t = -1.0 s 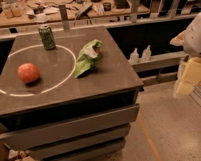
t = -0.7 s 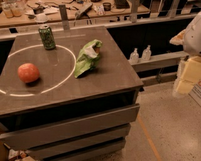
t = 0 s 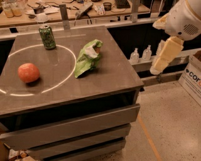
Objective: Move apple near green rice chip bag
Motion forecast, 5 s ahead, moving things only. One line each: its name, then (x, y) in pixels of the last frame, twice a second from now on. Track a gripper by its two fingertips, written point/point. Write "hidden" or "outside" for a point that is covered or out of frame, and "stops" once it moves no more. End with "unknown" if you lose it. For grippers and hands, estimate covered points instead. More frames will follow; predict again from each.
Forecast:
robot gripper with yellow fingers: (154, 73)/(155, 64) (138, 69)/(139, 60) (122, 64)/(123, 56) (111, 59)/(111, 50) (101, 48)/(102, 40) (89, 43)/(90, 35) (79, 54)/(78, 45) (70, 64)/(67, 54) (67, 67)/(64, 57) (60, 68)/(58, 57) (45, 71)/(44, 61)

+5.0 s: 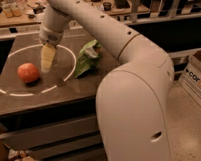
red apple: (29, 73) (29, 73) (29, 73) (28, 72) (33, 58) (40, 48) (46, 50) (58, 55) (70, 56) (68, 56) (58, 57)
robot gripper with yellow fingers: (45, 71)/(44, 61) (34, 78)/(35, 67) (27, 83)/(30, 70) (24, 83)/(27, 71) (29, 69)/(32, 58) (37, 58)/(38, 48) (45, 60)/(45, 50) (56, 65)/(56, 55) (67, 65)/(68, 56) (67, 66)/(68, 56) (64, 67)/(64, 54)

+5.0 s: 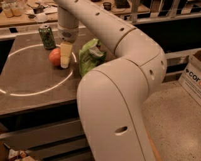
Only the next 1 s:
red apple: (58, 57) (67, 53) (73, 49)
robot gripper with yellow fingers: (64, 67)/(64, 54) (65, 64)/(64, 51) (71, 58)/(71, 46)

